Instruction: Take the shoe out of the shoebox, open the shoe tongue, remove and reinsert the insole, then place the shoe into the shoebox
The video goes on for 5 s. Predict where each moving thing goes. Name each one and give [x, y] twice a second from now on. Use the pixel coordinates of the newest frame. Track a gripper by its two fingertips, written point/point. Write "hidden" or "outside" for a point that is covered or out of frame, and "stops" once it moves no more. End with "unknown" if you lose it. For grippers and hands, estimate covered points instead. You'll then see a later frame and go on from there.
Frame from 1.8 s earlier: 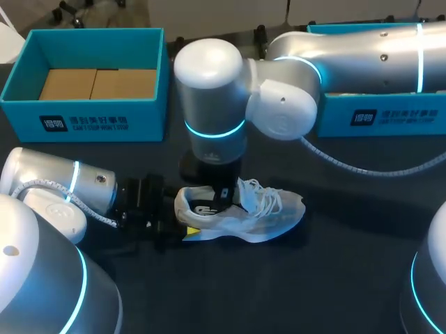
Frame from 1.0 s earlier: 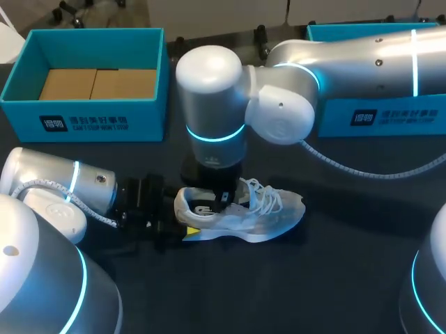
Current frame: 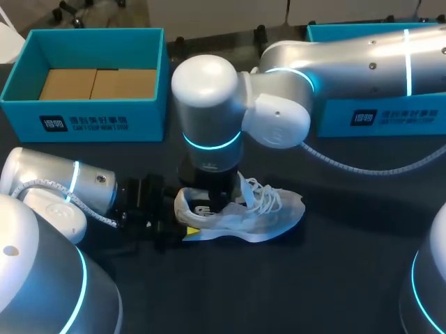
black insole with white logo: [241, 215] [241, 215] [241, 215] [241, 215] [240, 212] [236, 206] [231, 203] [226, 200] [222, 198] stops
robot's right gripper: [224, 213]/[227, 201] [221, 222]/[224, 211] [223, 221]/[224, 218] [229, 215]/[229, 215] [234, 205]/[234, 204] [228, 192]/[228, 192] [219, 183]/[219, 182] [211, 179]/[211, 179] [208, 190]/[214, 167] [210, 192]/[219, 161] [200, 189]/[211, 161]

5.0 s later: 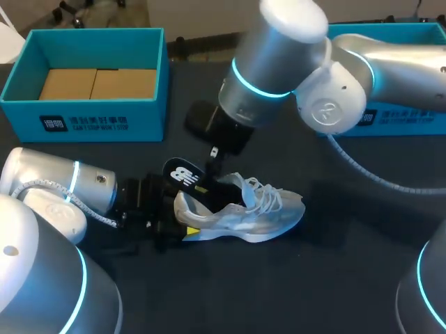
black insole with white logo: [222, 198] [222, 198] [222, 198] [222, 198] [221, 197] [216, 187] [209, 162] [206, 136] [208, 112] [215, 89] [224, 80]
robot's right gripper: [200, 189]/[211, 161] [201, 182]/[211, 160] [196, 185]/[203, 172] [190, 190]/[194, 182] [191, 190]/[193, 186] [190, 170]/[190, 169] [186, 134]/[186, 133] [184, 103]/[185, 102] [185, 82]/[186, 81] [190, 73]/[190, 72] [190, 72]/[191, 72]

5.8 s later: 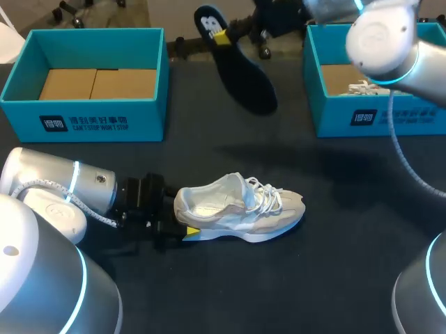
black insole with white logo: [238, 64] [244, 37] [246, 31] [251, 45] [258, 58] [265, 62] [298, 54] [295, 61] [292, 69] [292, 81] [293, 96]
robot's right gripper: [218, 37]/[218, 36] outside outside [239, 1]/[239, 1] [249, 13]/[249, 13] [251, 22]/[251, 22] outside outside [282, 7]/[282, 7] [278, 30]/[278, 31] [282, 44]/[282, 45]

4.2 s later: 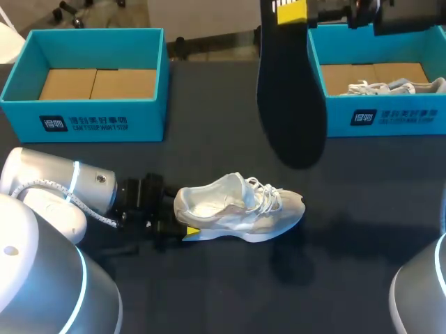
black insole with white logo: [291, 72] [292, 87] [293, 99] [294, 102] stops
robot's left gripper: [198, 203]/[199, 231] [198, 203]/[199, 231] [198, 203]/[199, 231] [198, 203]/[199, 231] [193, 198]/[192, 229] [192, 194]/[189, 225] [191, 196]/[187, 228] [190, 193]/[187, 226] [191, 189]/[186, 222] [192, 188]/[188, 220] [193, 186]/[190, 219]
robot's right gripper: [278, 18]/[278, 19] [280, 38]/[280, 38] [281, 50]/[281, 50] [283, 52]/[283, 52] stops

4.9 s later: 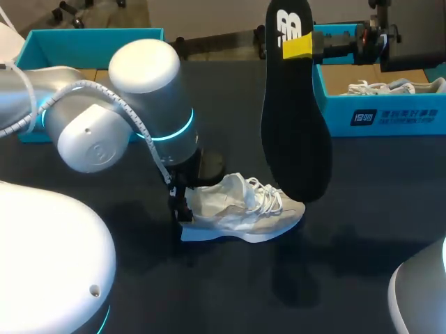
white and beige sneaker: [239, 212] [239, 212] [239, 212] [239, 212] [239, 212] [239, 212] [238, 209] [236, 199] [232, 195] [226, 196] [219, 190]
robot's left gripper: [193, 186]/[190, 219] [195, 187]/[191, 219] [200, 170]/[197, 204] [217, 167]/[215, 192] [229, 182]/[228, 194] [224, 189]/[224, 199] [226, 196]/[225, 198] [225, 178]/[225, 180] [221, 175]/[221, 177] [216, 176]/[215, 177] [215, 167]/[213, 168]

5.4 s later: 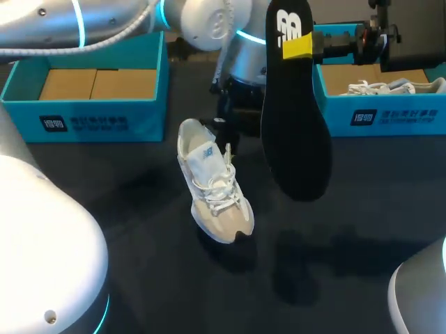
white and beige sneaker: [216, 183] [218, 181] [226, 189] [234, 198] [236, 204] [238, 211] stops
black insole with white logo: [295, 102] [295, 102] [295, 102] [295, 102] [295, 102] [295, 102] [300, 98] [319, 95] [347, 95] [349, 87] [340, 74]
robot's left gripper: [220, 165]/[218, 165] [224, 164]/[222, 163] [235, 167]/[233, 166] [245, 183]/[243, 182] [248, 196]/[246, 195] [263, 194]/[244, 188] [283, 166]/[248, 162] [283, 126]/[245, 128] [269, 94]/[227, 100] [254, 73]/[211, 85] [242, 48]/[199, 69]
robot's right gripper: [284, 52]/[284, 53] [284, 52]/[284, 53] [284, 52]/[284, 53] [284, 52]/[284, 53] [284, 52]/[284, 53] [284, 52]/[284, 53] [284, 52]/[284, 52] [317, 38]/[317, 39] [349, 47]/[349, 48] [346, 39]/[346, 40] [337, 28]/[337, 29]

